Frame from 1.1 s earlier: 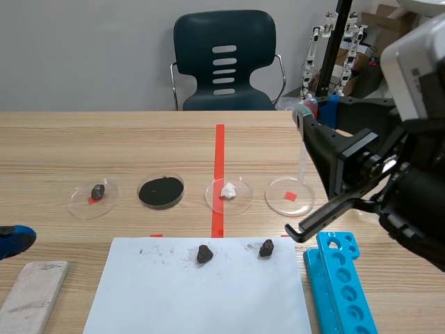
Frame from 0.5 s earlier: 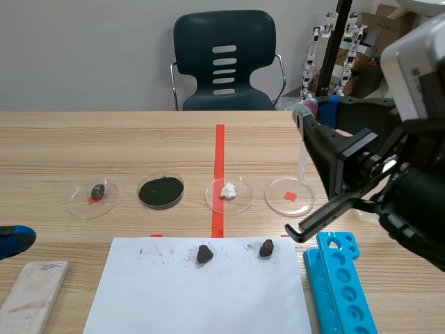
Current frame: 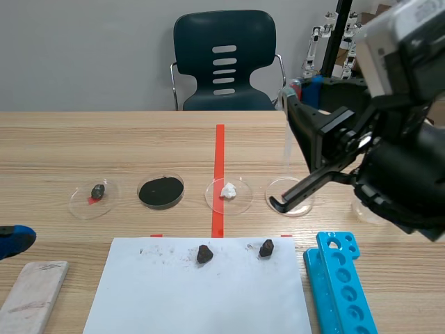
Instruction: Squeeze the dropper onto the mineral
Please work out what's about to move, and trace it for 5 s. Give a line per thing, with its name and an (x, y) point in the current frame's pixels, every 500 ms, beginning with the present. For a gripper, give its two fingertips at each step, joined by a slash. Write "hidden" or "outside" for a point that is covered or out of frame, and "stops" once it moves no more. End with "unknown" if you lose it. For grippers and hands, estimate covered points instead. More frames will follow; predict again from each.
clear plastic dropper: (290, 124) (269, 125) (248, 125) (223, 133) (215, 139) (218, 144) (220, 143) stops
robot's right gripper: (285, 95)/(293, 90) (260, 103)/(266, 98) (240, 104)/(245, 101) (218, 107)/(223, 104) (207, 117)/(212, 114) (211, 120)/(216, 117) (212, 120)/(217, 117) (213, 119)/(217, 117) (216, 117)/(217, 117) stops

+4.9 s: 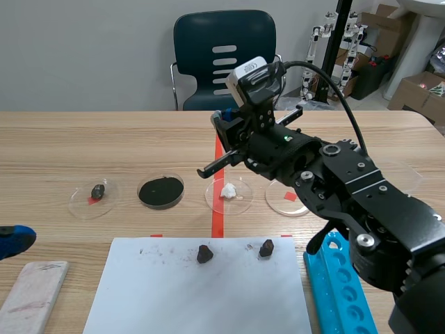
clear plastic dropper: (223, 142) (223, 142) (224, 127) (243, 149) (252, 168) stops
robot's right gripper: (216, 117)/(217, 117) (216, 117)/(217, 117) (215, 96)/(217, 95) (233, 113)/(235, 112) (240, 131)/(242, 130) stops

